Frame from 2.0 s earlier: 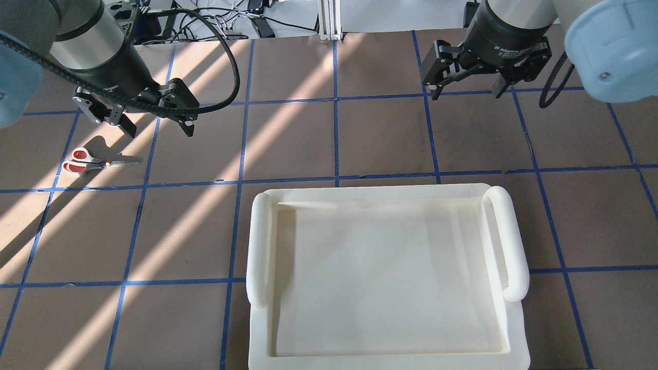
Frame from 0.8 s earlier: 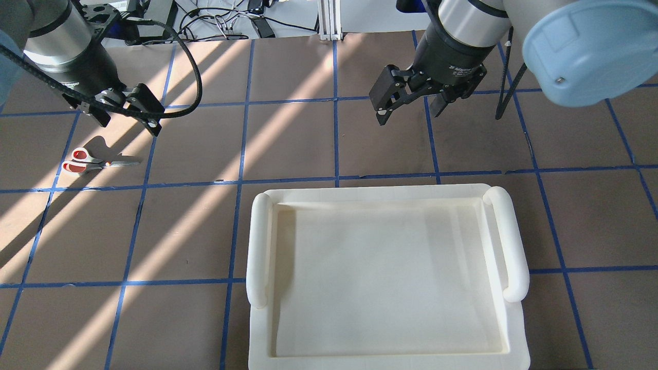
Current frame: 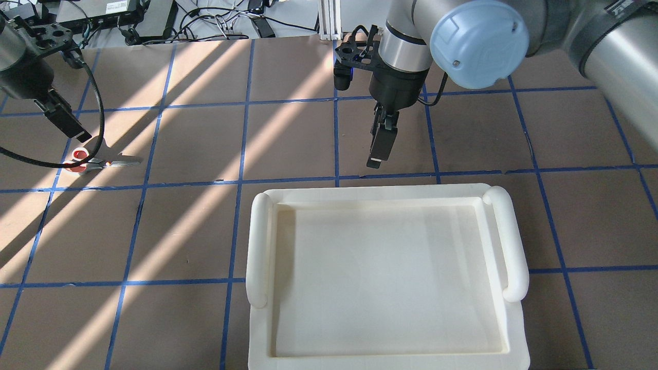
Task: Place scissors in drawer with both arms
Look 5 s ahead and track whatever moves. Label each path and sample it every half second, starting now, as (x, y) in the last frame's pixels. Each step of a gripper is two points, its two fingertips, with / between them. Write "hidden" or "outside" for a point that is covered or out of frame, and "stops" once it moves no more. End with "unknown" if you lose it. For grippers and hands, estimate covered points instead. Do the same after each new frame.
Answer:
orange-handled scissors: (97, 161) (97, 161) (97, 161) (97, 161) (97, 161) (97, 161) (97, 161) (95, 162) (93, 158) (88, 146) (96, 132)
wooden drawer with white handle: hidden hidden hidden hidden hidden hidden hidden hidden (364, 215) (363, 199) (362, 187)
robot's left gripper: (71, 112)/(90, 139) (68, 116)/(71, 148) (87, 127)/(78, 158) (91, 141)/(80, 170) (99, 149)/(88, 177) (104, 153)/(94, 179) (106, 156)/(97, 179) (105, 162)/(100, 173) (103, 157)/(99, 167) (101, 142)/(96, 152) (109, 129)/(104, 139)
robot's right gripper: (372, 166)/(377, 135) (367, 192)/(360, 164) (371, 199)/(361, 173) (369, 205)/(360, 180) (366, 209)/(360, 184) (367, 210)/(361, 188) (367, 206)/(363, 189) (362, 193)/(359, 176) (357, 172)/(354, 156) (356, 158)/(352, 142) (355, 147)/(351, 131)

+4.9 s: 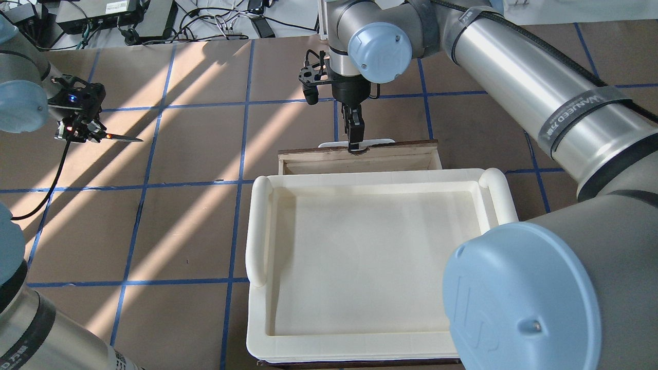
orange-handled scissors: (95, 134) (103, 127) (116, 122) (144, 117) (193, 124) (252, 139) (305, 153) (320, 166) (330, 173) (333, 175) (337, 181)
wooden drawer with white handle: (362, 189) (360, 176) stops
white tray-topped cabinet: (383, 265) (386, 277) stops
robot's left gripper: (106, 131)/(101, 142) (116, 124)/(110, 135) (126, 119)/(121, 131) (149, 113)/(146, 125) (207, 111)/(206, 124) (272, 129)/(273, 143) (311, 150)/(313, 164) (329, 165)/(330, 178) (335, 172)/(337, 185) (338, 171)/(340, 184) (334, 153)/(343, 187)
robot's right gripper: (355, 149)/(352, 134) (353, 138)/(349, 122) (353, 134)/(348, 113) (363, 103)/(359, 70) (411, 88)/(423, 51) (447, 107)/(482, 74) (451, 118)/(505, 102) (460, 119)/(519, 107) stops

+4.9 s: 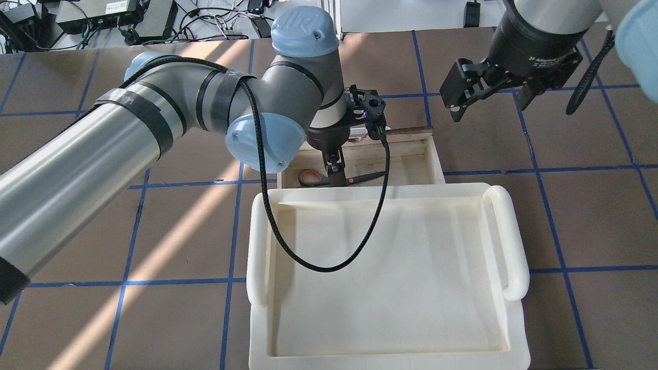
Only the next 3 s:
robot's left gripper: (336, 157)/(342, 188) (326, 146)/(343, 182) (299, 127)/(333, 155) (220, 96)/(266, 105) (143, 96)/(191, 95) (127, 109)/(177, 105) (117, 112)/(170, 109)
robot's right gripper: (457, 116)/(516, 107) (457, 116)/(516, 106) (458, 110)/(518, 101) (457, 96)/(519, 92) stops

